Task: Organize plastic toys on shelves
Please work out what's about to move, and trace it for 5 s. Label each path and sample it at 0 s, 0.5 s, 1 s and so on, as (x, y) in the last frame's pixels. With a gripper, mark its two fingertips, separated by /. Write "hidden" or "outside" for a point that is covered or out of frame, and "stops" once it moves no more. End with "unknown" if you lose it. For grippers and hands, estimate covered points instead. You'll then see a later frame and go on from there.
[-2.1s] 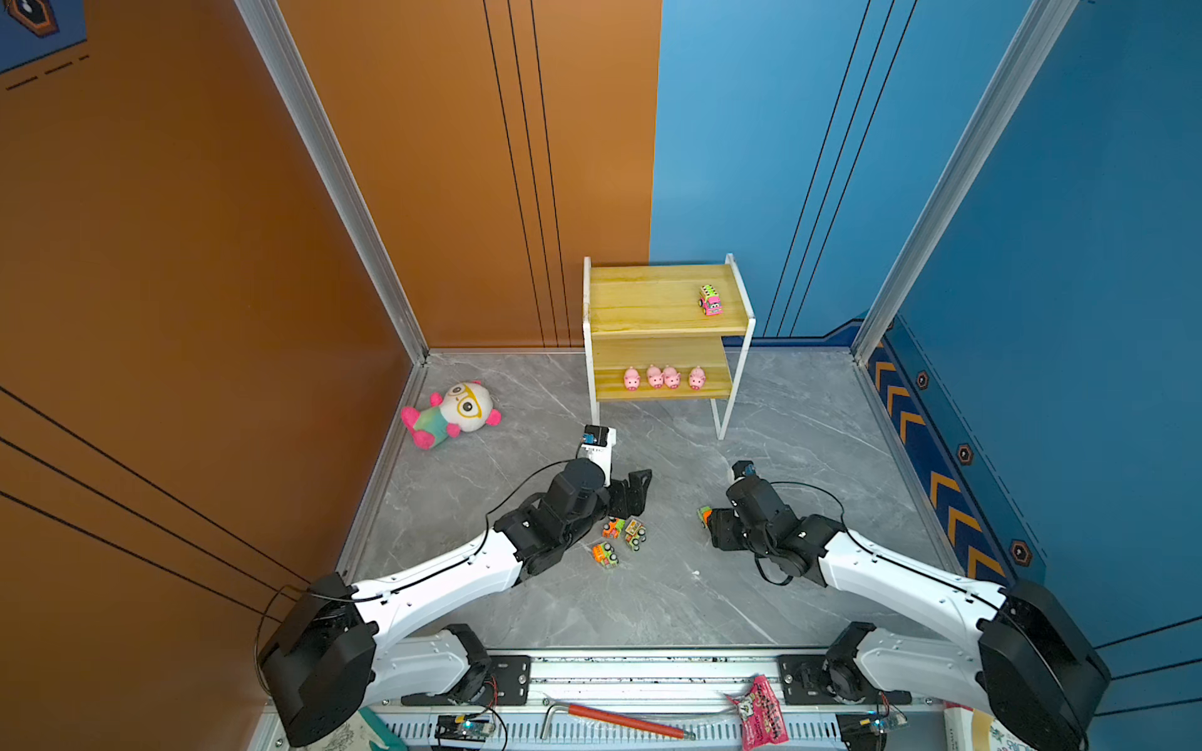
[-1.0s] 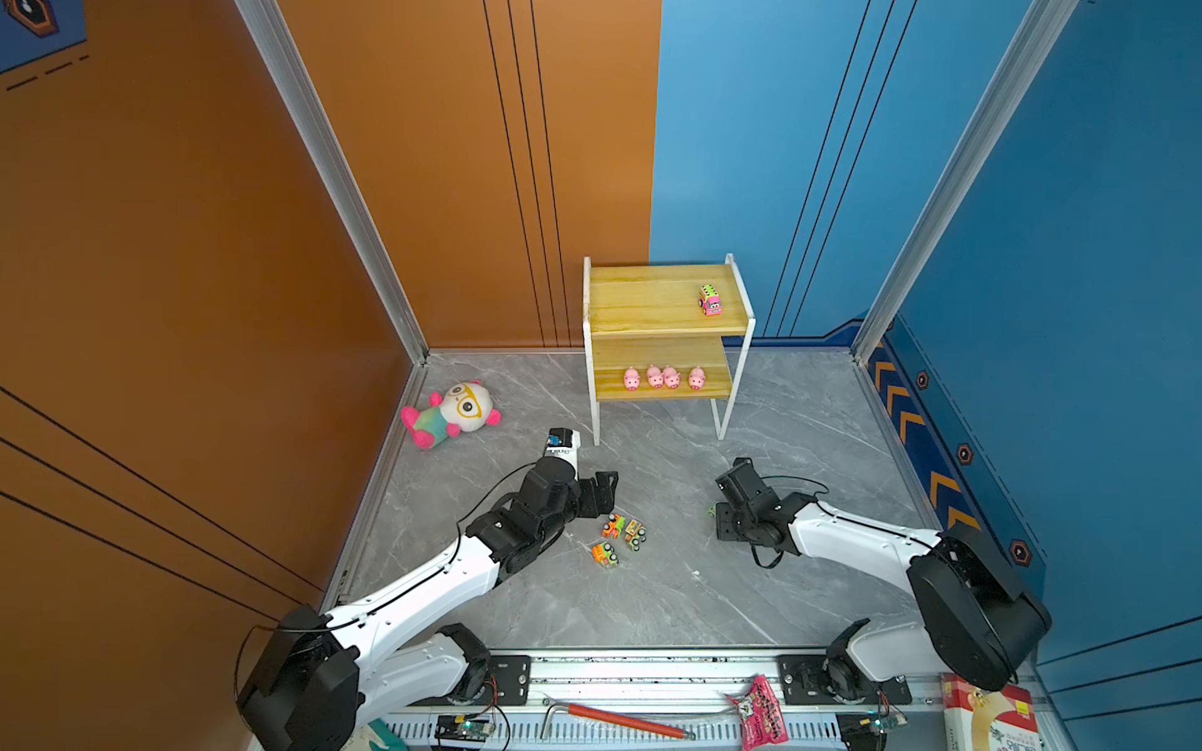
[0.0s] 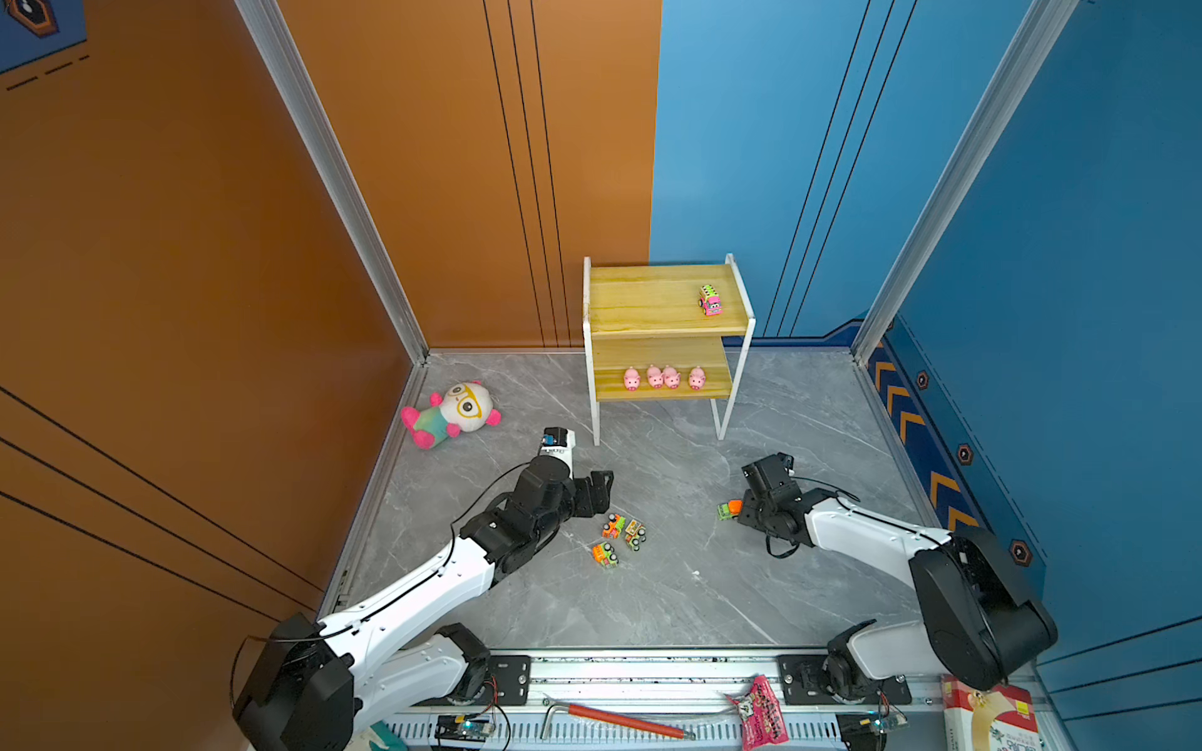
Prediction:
green toy truck with orange top: (731, 509) (710, 511) (710, 511) (710, 511) (710, 511) (697, 515) (687, 503) (686, 499) hidden hidden hidden
robot's left gripper: (574, 475)/(612, 475) (567, 472)/(604, 471) (575, 457)/(618, 467) (570, 478)/(612, 495) (564, 476)/(606, 492) (559, 473)/(600, 487) (553, 471)/(595, 482) stops
robot's right gripper: (746, 509)/(770, 518) (724, 484)/(747, 491) (722, 481)/(747, 498) (705, 496)/(728, 521) (709, 496)/(728, 519) (700, 504)/(709, 511) (678, 480)/(693, 483) (682, 462)/(710, 462) (686, 497)/(717, 511) (672, 499)/(698, 513) (681, 496)/(692, 502)

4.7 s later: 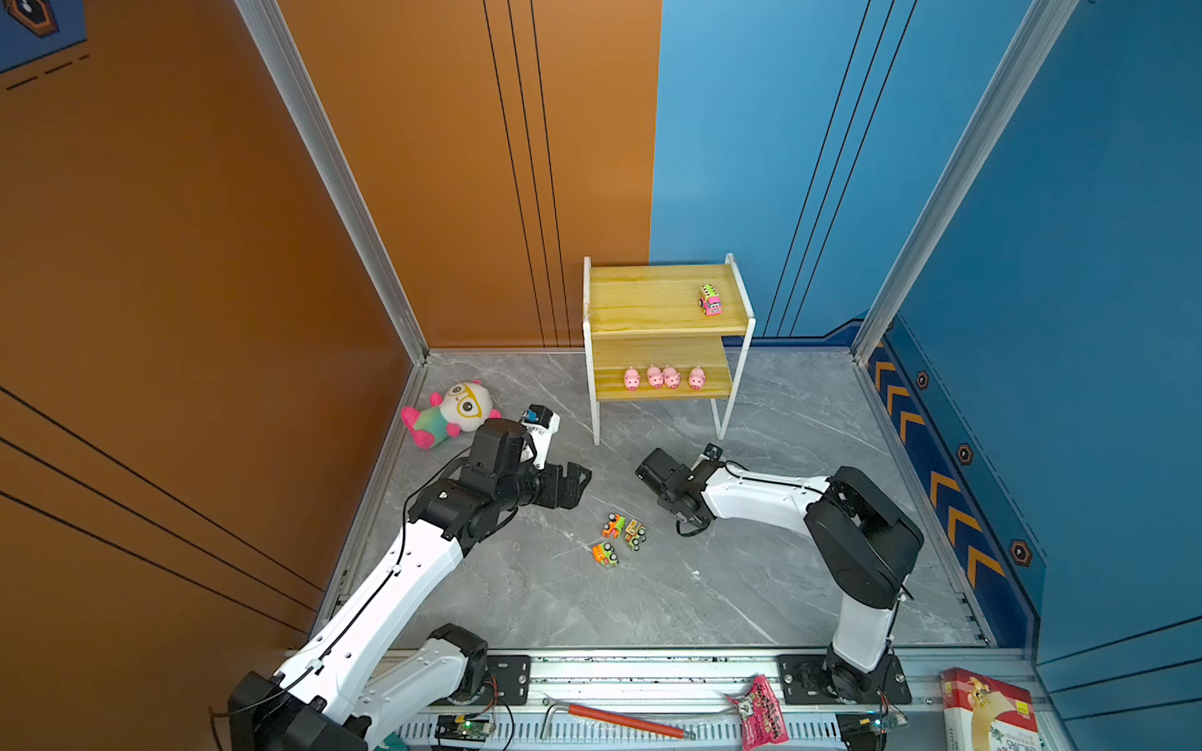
robot's right gripper: (678, 496)/(698, 507) (680, 493)/(692, 497) (674, 401)/(688, 400) (683, 309)/(698, 306) (687, 304)/(701, 301) (679, 307)/(694, 304) (673, 305)/(692, 302) (671, 287)/(702, 282) (696, 370)/(738, 360) (648, 506)/(679, 487) (616, 536)/(641, 505)

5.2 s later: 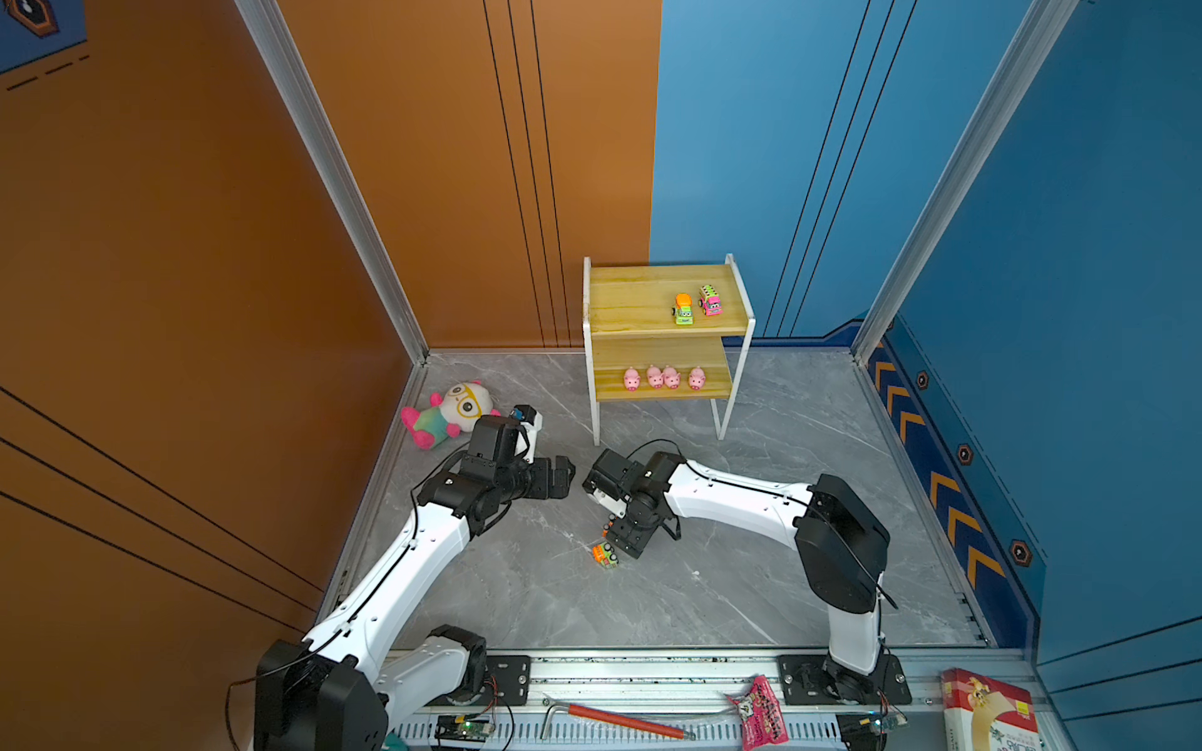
robot's right gripper: (624, 545)/(645, 512) (629, 545)/(647, 511) (630, 548)/(645, 520) (641, 535)/(652, 518) (661, 507)/(678, 499) (662, 477)/(679, 474) (662, 483)/(681, 480) (664, 503)/(688, 498) (667, 489)/(700, 483) (694, 480)/(724, 496) (673, 482)/(699, 504)

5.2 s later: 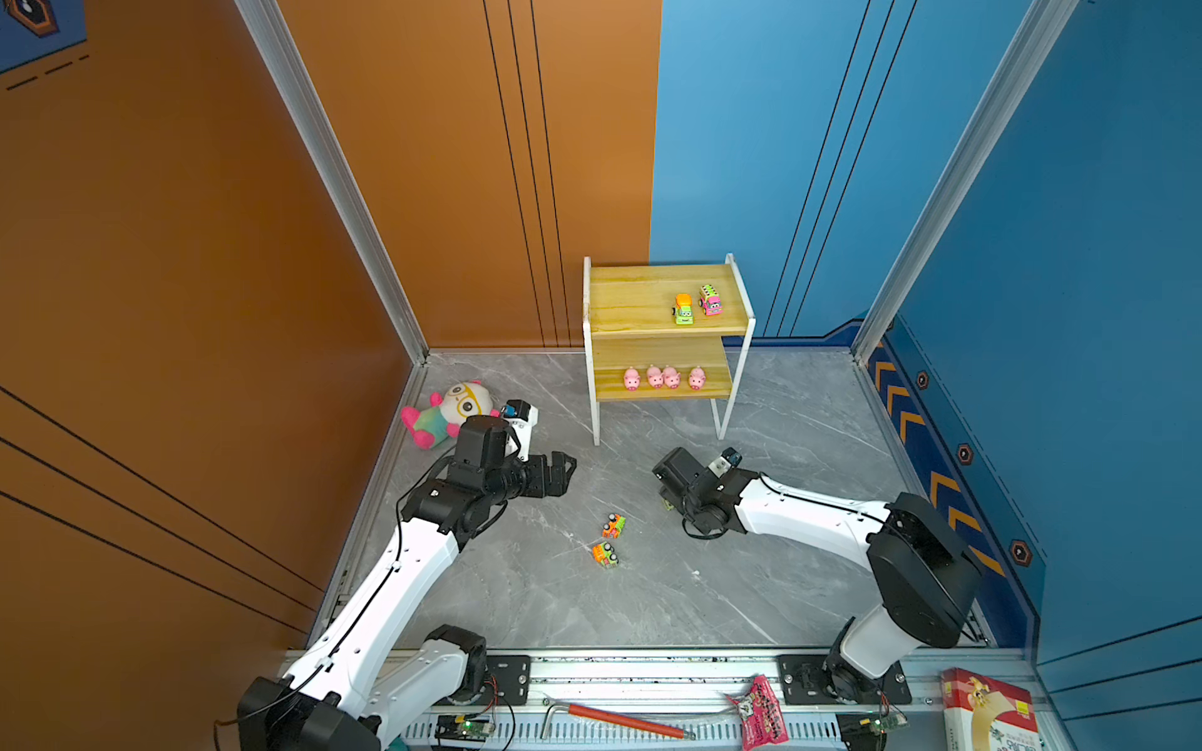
lime and gray toy truck: (676, 496) (674, 496) (667, 494) (659, 492) (654, 490) (654, 490) (654, 490) (654, 488) (654, 486) (654, 476) (653, 424)
robot's right gripper: (673, 486)/(698, 509) (673, 482)/(694, 504) (674, 487)/(686, 496) (667, 479)/(679, 482) (637, 478)/(659, 475) (648, 481)/(683, 473) (641, 493)/(672, 484) (646, 488)/(670, 481) (649, 491)/(664, 486) (650, 478)/(661, 475) (645, 427)/(656, 423)

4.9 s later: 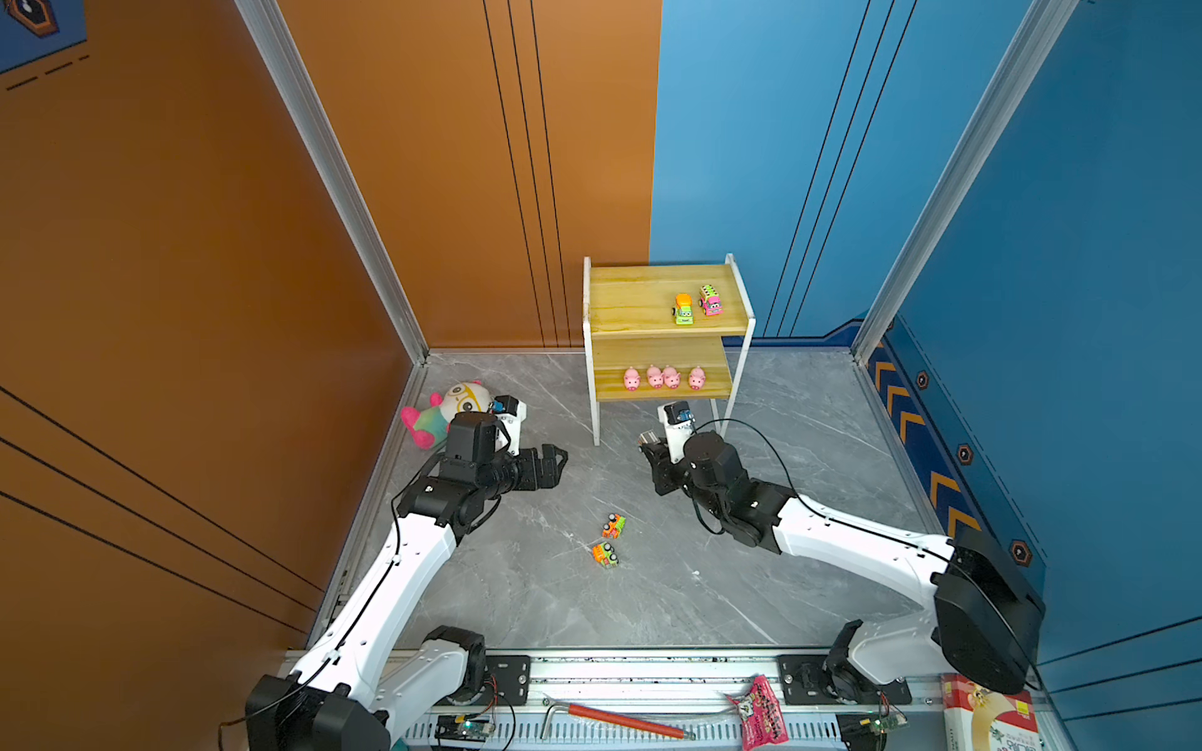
lime and gray toy truck: (650, 443) (658, 358) (648, 317) (647, 313) (650, 310) (653, 309) (658, 308) hidden hidden (661, 308) (661, 308)
robot's right gripper: (645, 447)/(656, 443) (653, 356)/(666, 353) (640, 318)/(654, 315) (646, 308)/(659, 305) (649, 304)/(663, 302) (654, 304)/(668, 303) (658, 300)/(673, 298) (653, 300)/(670, 298) (650, 284)/(679, 280) (659, 318)/(710, 306) (656, 490)/(690, 472)

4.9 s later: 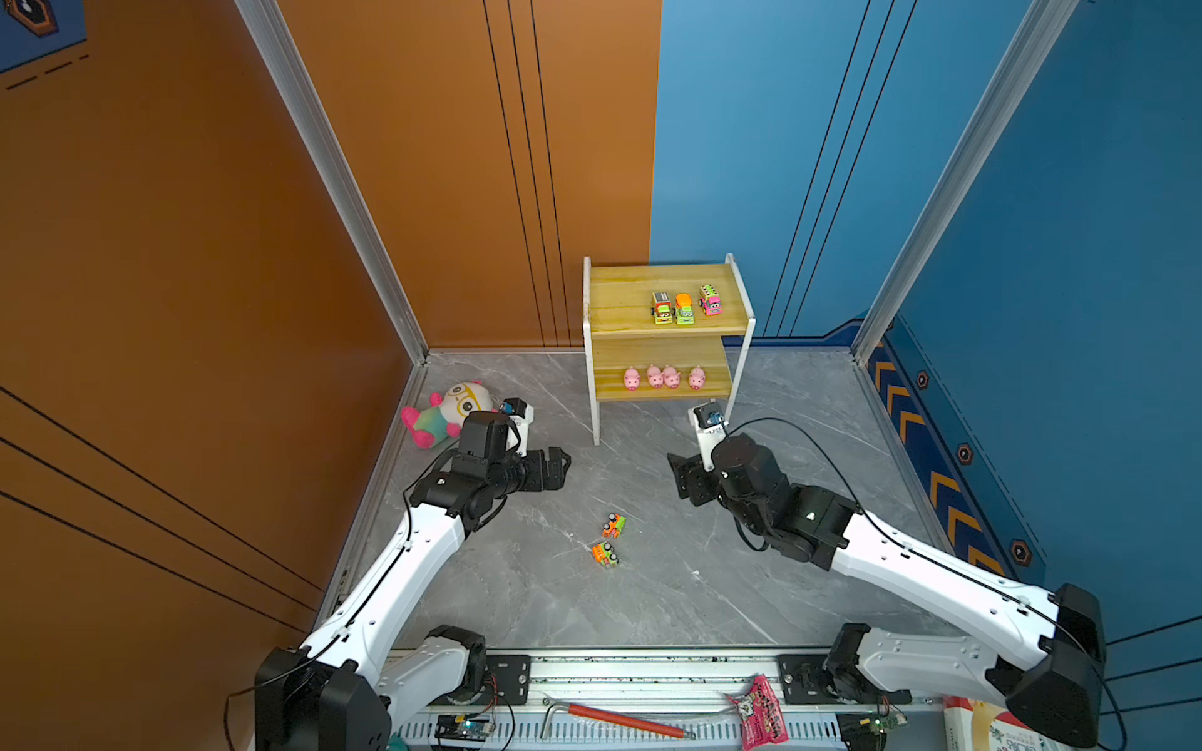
orange and green toy truck: (603, 554) hidden hidden hidden hidden hidden hidden hidden (670, 507) stops
robot's right gripper: (669, 456)/(706, 442) (607, 564)/(628, 538) (583, 568)/(600, 549) (594, 561)/(610, 546) (603, 550)/(618, 538) (616, 550)/(626, 541) (645, 537)/(657, 531) (668, 518)/(680, 515) (661, 517)/(682, 511) (663, 502)/(688, 496) (662, 513)/(680, 510)

